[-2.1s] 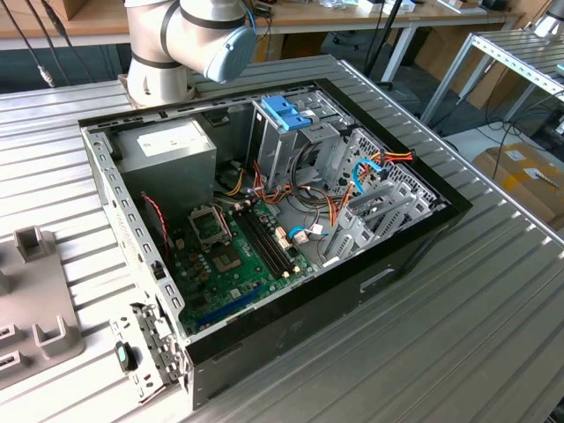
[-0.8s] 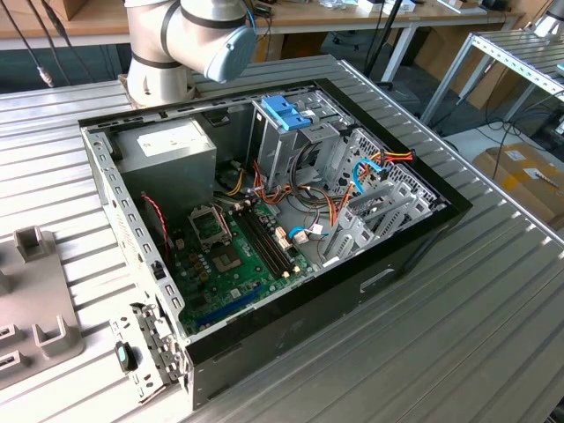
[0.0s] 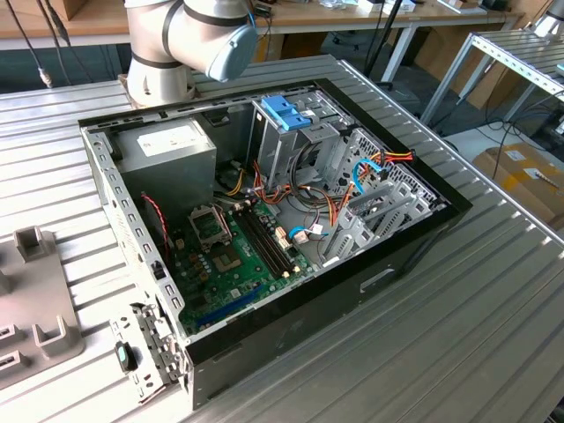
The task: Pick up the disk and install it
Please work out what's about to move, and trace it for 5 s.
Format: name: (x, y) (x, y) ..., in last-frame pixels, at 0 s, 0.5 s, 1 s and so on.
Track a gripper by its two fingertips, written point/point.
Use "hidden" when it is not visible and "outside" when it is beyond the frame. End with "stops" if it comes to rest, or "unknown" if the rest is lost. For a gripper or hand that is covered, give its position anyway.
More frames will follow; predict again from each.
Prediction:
hard disk in blue caddy: hidden hidden (1, 110) (4, 81) (13, 67) (23, 59) (33, 58) (43, 57) (54, 56) (65, 54) (85, 53)
gripper: outside outside outside outside outside outside outside/(20, 12) outside/(38, 11) outside/(51, 10) outside/(63, 9) outside/(91, 8)

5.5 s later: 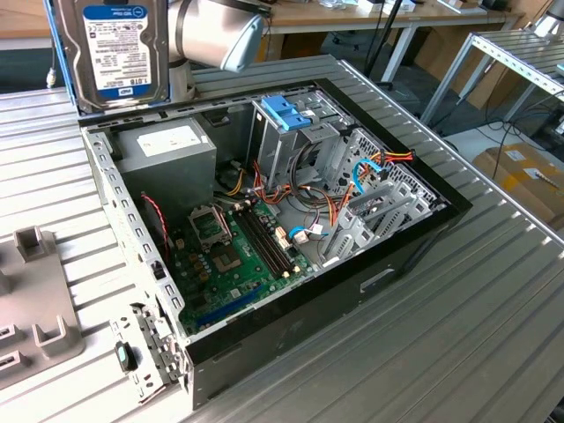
hard disk in blue caddy: (111, 51) (123, 50) (131, 49) (135, 49) (139, 49) (143, 49) (147, 48) (151, 48) (154, 48) (156, 48) (164, 47)
gripper: outside/(117, 7) outside/(132, 6) outside/(138, 6) outside/(139, 6) outside/(139, 6) outside/(143, 6) outside/(158, 5) outside/(162, 5) outside/(162, 5) outside/(163, 5) outside/(172, 5)

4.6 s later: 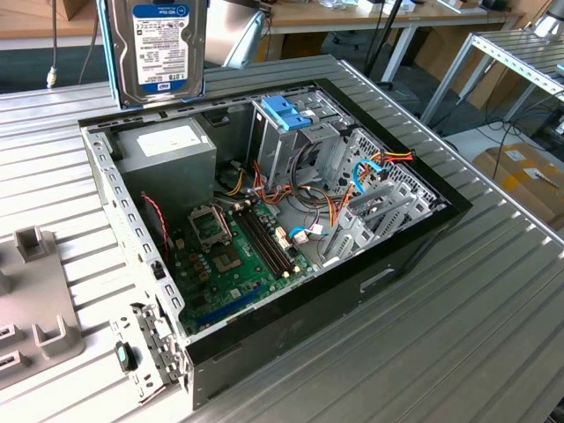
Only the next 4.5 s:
hard disk in blue caddy: (156, 48) (165, 47) (174, 47) (179, 46) (182, 46) (182, 46) (185, 46) (189, 46) (193, 45) (195, 45)
gripper: outside/(164, 5) outside/(174, 5) outside/(185, 4) outside/(191, 4) outside/(191, 4) outside/(192, 4) outside/(194, 4) outside/(200, 3) outside/(204, 3) outside/(206, 3)

